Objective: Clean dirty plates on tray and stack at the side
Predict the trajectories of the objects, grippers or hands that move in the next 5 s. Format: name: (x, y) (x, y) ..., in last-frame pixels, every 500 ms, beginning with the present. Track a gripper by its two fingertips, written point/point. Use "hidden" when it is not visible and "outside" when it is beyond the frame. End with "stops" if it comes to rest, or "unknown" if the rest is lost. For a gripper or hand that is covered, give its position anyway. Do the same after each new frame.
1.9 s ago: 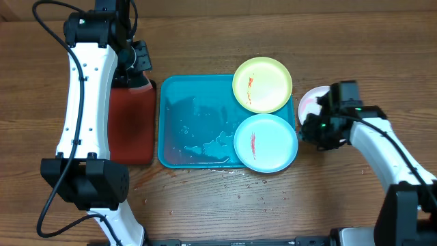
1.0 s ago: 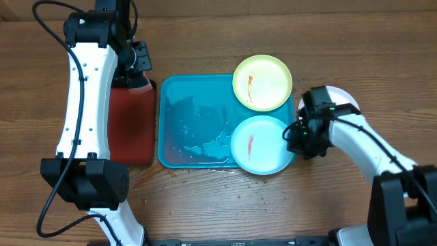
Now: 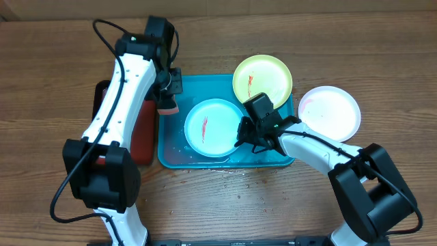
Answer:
light blue plate: (215, 128) (215, 128) (215, 128) (215, 128) (215, 128) (215, 128) (213, 128) (209, 128) stops
pink and black sponge: (167, 107) (174, 103) (174, 102) (175, 103) (177, 109) (180, 114) (183, 119) (187, 124) (189, 126) (196, 132) (202, 136)
robot's left gripper: (168, 96)/(168, 96) (173, 93)/(174, 93) (174, 90)/(174, 90) (174, 90)/(174, 90) (174, 90)/(174, 90) (178, 99)/(178, 99) (188, 117)/(189, 117) (194, 118)/(194, 118) (190, 117)/(190, 117) (193, 124)/(194, 124) (199, 129)/(199, 129)
robot's right gripper: (248, 134)/(249, 134) (231, 127)/(259, 134) (231, 127)/(259, 134) (231, 127)/(259, 134) (231, 127)/(259, 134) (229, 123)/(256, 130) (235, 130)/(247, 132) (241, 132)/(241, 132) stops

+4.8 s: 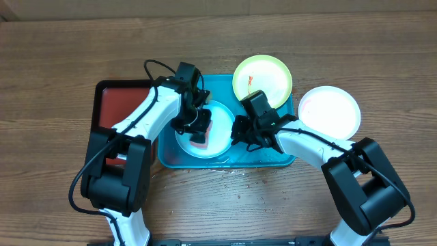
pink and black sponge: (201, 137) (204, 133) (208, 129) (209, 127) (209, 126) (208, 125) (200, 141) (204, 146) (204, 149) (200, 149) (193, 148)
robot's left gripper: (204, 132)/(204, 132) (185, 126)/(186, 126) (211, 126)/(212, 127) (191, 125)/(192, 125) (205, 133)/(205, 133) (206, 115)/(206, 115) (193, 139)/(194, 139) (213, 135)/(213, 135) (210, 148)/(211, 148) (199, 130)/(200, 130) (198, 119)/(198, 119)

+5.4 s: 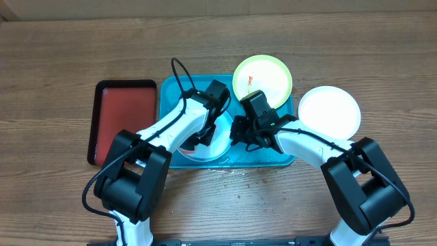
light blue plate: (204, 133) (210, 132) (217, 112) (224, 91) (225, 85) (225, 89) (243, 104) (314, 88) (331, 110) (329, 114) (329, 114)
pink and black sponge: (188, 146) (180, 104) (168, 97) (158, 100) stops
robot's left gripper: (188, 138)/(188, 138) (183, 87)/(183, 87) (155, 87)/(155, 87) stops
robot's right gripper: (238, 133)/(238, 133) (243, 139)/(244, 139) (247, 115)/(247, 115) (254, 99)/(254, 99) (253, 98)/(253, 98) (251, 100)/(251, 100) (272, 107)/(272, 107) (357, 111)/(357, 111) (361, 128)/(363, 130) (337, 100)/(344, 106) (285, 98)/(293, 103)

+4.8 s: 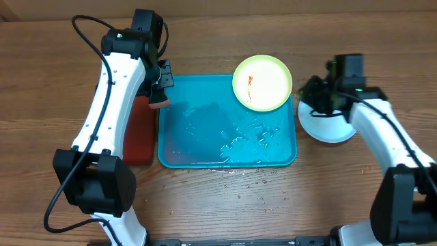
yellow plate: (262, 83) (260, 83) (234, 105) (213, 120) (213, 120) (214, 118) (207, 125) (204, 126) stops
pink and black sponge: (158, 100) (159, 99) (159, 99) (159, 99) (159, 99) (182, 104) (191, 125) (194, 129) (192, 125) (201, 129) (199, 125)
robot's left gripper: (157, 89)/(157, 89) (157, 88)/(158, 88) (157, 88)/(158, 88) (157, 88)/(158, 88) (158, 88)/(158, 87) (183, 93)/(183, 93) (198, 120)/(198, 120) (195, 122)/(195, 122) (195, 106)/(195, 106) (203, 134)/(203, 134) (206, 114)/(207, 115)
robot's right gripper: (299, 93)/(307, 98) (279, 106)/(284, 109) (253, 133)/(258, 134) (236, 123)/(251, 123) (246, 117)/(252, 117) (248, 126)/(248, 126) (238, 132)/(238, 132) stops

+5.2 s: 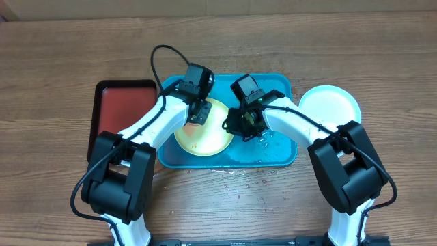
yellow plate: (203, 127) (203, 132) (202, 128) (203, 129) (221, 120) (235, 104) (239, 88) (236, 89) (225, 114) (216, 132) (216, 130)
pink and black sponge: (193, 120) (188, 140) (206, 123) (188, 110) (180, 112) stops
robot's left gripper: (192, 110)/(192, 110) (187, 139)/(187, 139) (208, 112)/(208, 112) (175, 95)/(175, 95) (180, 104)/(180, 104) (177, 101)/(177, 101) stops
robot's right gripper: (238, 132)/(238, 132) (236, 134)/(237, 134) (237, 133)/(237, 133) (238, 133)/(238, 133) (257, 121)/(257, 121) (272, 107)/(272, 107) (272, 93)/(272, 93) (270, 96)/(270, 96) (254, 133)/(254, 133) (233, 116)/(252, 112) (239, 113)/(246, 110)

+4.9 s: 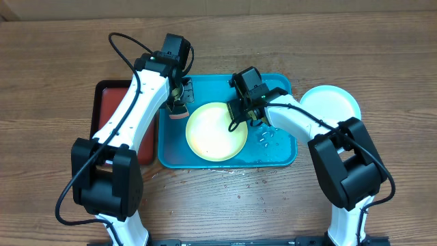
yellow plate: (216, 132) (212, 123) (214, 121) (216, 119) (217, 118) (218, 115) (217, 116) (224, 114) (240, 106) (240, 94) (241, 90)
pink and black sponge: (178, 112) (178, 112) (188, 116) (198, 120) (199, 115) (209, 114) (214, 108) (193, 93) (178, 99) stops
robot's left gripper: (178, 101)/(178, 101) (178, 101)/(178, 101) (181, 98)/(182, 98) (207, 114)/(207, 114) (204, 105)/(204, 105) (211, 116)/(211, 116) (233, 98)/(234, 98) (184, 76)/(184, 76) (176, 86)/(176, 86) stops
robot's right gripper: (236, 114)/(250, 109) (247, 124)/(247, 124) (251, 131)/(251, 131) (251, 131)/(251, 131) (251, 130)/(251, 130) (251, 129)/(251, 129) (251, 129)/(251, 129) (251, 127)/(251, 127) (275, 109)/(275, 109) (271, 97)/(271, 97) (271, 95)/(271, 95)

